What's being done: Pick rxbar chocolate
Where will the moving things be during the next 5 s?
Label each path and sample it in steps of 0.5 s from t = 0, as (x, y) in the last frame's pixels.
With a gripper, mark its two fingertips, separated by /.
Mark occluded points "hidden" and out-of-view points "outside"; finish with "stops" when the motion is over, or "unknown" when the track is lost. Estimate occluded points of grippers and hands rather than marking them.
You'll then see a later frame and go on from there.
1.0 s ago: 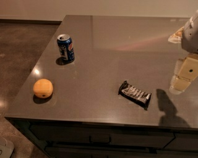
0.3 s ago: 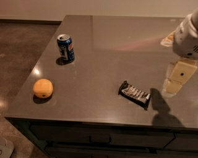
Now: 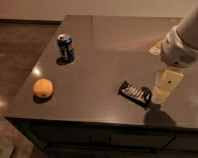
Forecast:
black chocolate RXBAR: (135, 95) (135, 95) (135, 95) (135, 95) (135, 95) (134, 94) (133, 94) (132, 91) (132, 89) (132, 79) (132, 70)
robot gripper: (156, 102)/(151, 52) (147, 112)/(140, 64) (141, 118)/(134, 73) (140, 118)/(133, 77) (139, 114)/(134, 81) (137, 106)/(133, 84) (136, 97)/(133, 87) (135, 92)/(133, 88) (135, 89)/(132, 86) (135, 80)/(132, 76) (135, 70)/(132, 67)

